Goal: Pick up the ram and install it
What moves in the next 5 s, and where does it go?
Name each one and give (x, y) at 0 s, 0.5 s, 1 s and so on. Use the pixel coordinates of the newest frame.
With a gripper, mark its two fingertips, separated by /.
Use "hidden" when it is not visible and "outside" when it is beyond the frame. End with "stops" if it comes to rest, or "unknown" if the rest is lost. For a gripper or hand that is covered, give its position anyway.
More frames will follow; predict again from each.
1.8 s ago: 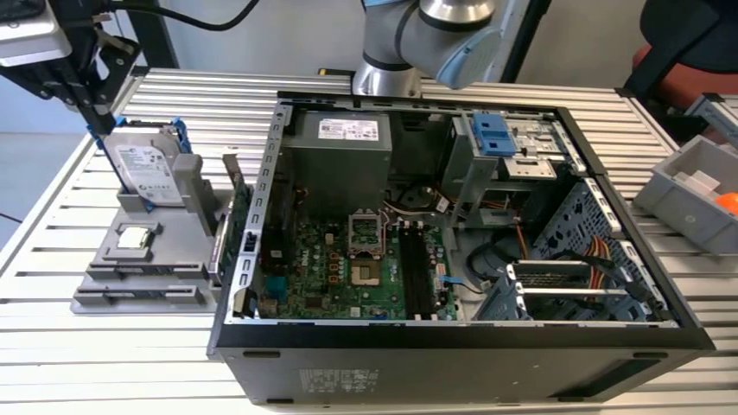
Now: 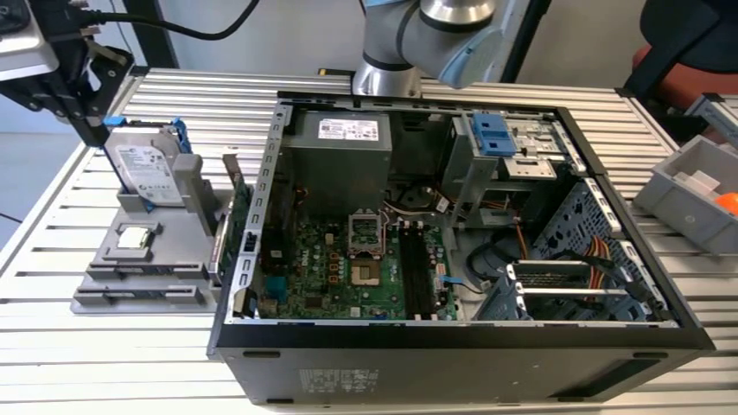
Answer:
gripper: (99, 140)/(99, 140) (96, 145)/(96, 145) (93, 150)/(93, 150) (90, 155)/(90, 155) (87, 159)/(87, 159) (85, 163)/(85, 163) (83, 166)/(83, 166) stops

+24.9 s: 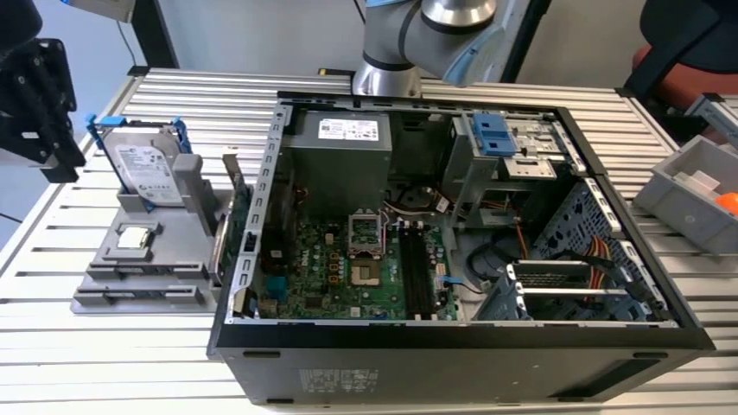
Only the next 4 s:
gripper: (77, 130)/(44, 196) (77, 130)/(44, 196) (77, 130)/(44, 196) (81, 132)/(44, 198) (86, 134)/(49, 200) (89, 136)/(53, 202) (90, 138)/(55, 203) stops

